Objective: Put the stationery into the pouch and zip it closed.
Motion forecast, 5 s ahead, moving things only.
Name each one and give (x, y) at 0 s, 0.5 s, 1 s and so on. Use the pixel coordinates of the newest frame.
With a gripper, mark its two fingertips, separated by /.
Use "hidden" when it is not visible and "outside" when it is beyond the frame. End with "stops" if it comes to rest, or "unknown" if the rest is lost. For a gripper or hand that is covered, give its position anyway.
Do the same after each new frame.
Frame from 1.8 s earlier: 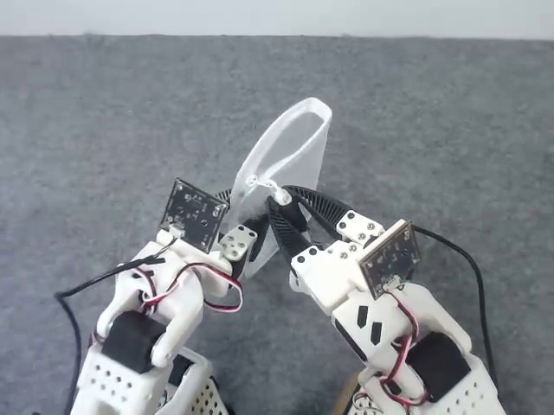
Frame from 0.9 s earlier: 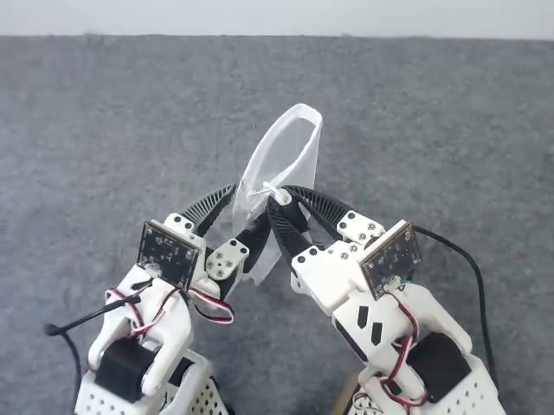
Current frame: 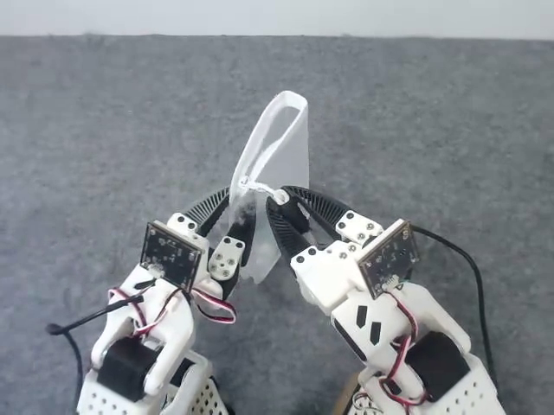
translucent mesh zipper pouch: (271, 185) (271, 186) (271, 186) (273, 185) (276, 184) (279, 185) (282, 186) (285, 188) (277, 188) stops
left gripper: (235, 185)/(254, 194) (235, 190)/(251, 195) (235, 191)/(251, 195) (237, 190)/(252, 194) (239, 188)/(253, 193) (234, 188)/(256, 196) (226, 189)/(261, 201) (218, 189)/(266, 205) (226, 192)/(260, 200) (233, 193)/(255, 195) (240, 191)/(258, 195)
right gripper: (267, 196)/(281, 186) (274, 185)/(287, 176) (279, 160)/(293, 149) (284, 142)/(300, 131) (289, 125)/(306, 113) (288, 130)/(304, 119) (286, 141)/(301, 132) (283, 152)/(297, 144) (277, 158)/(292, 150) (275, 158)/(290, 149) (285, 131)/(302, 121)

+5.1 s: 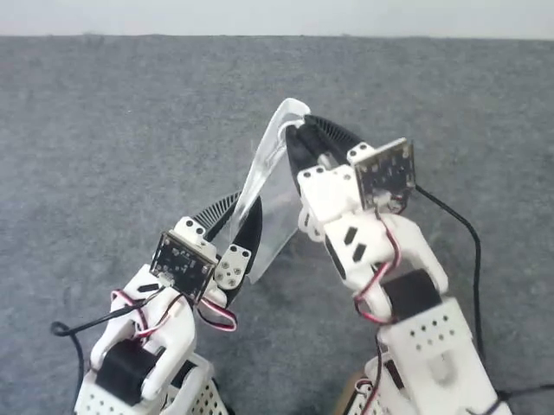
translucent mesh zipper pouch: (274, 188) (276, 186) (277, 185) (277, 184) (280, 184) (270, 183) (247, 188) (224, 194) (217, 207) (207, 226) (199, 243)
left gripper: (241, 190)/(259, 195) (241, 190)/(260, 195) (242, 189)/(259, 194) (242, 188)/(258, 194) (245, 191)/(259, 196) (226, 190)/(243, 191) (191, 186)/(215, 186) (158, 185)/(190, 184) (137, 197)/(185, 197) (106, 215)/(158, 203) (83, 228)/(129, 207)
right gripper: (287, 125)/(305, 115) (301, 103)/(319, 93) (309, 86)/(327, 78) (318, 69)/(335, 63) (334, 80)/(366, 73) (325, 112)/(364, 106) (318, 150)/(348, 142) (318, 184)/(337, 174) (341, 201)/(352, 197) (347, 213)/(356, 210) (348, 225)/(357, 223)

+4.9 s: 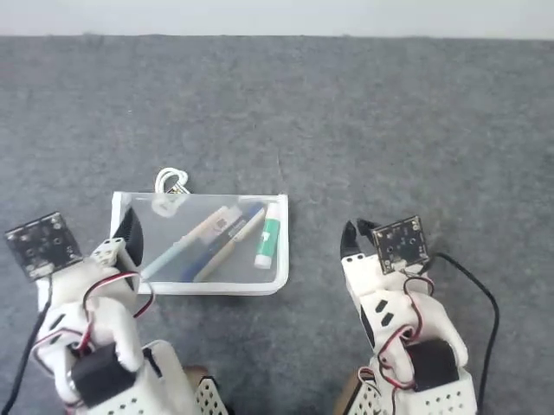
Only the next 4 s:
left gripper: (78, 231)/(131, 206) (106, 217)/(124, 214) (151, 225)/(165, 224) (176, 236)/(188, 237) (196, 246)/(206, 248) stops
right gripper: (349, 220)/(357, 219) (345, 242)/(353, 241) (351, 249)/(358, 248) (356, 269)/(364, 268) (361, 284)/(369, 284) stops

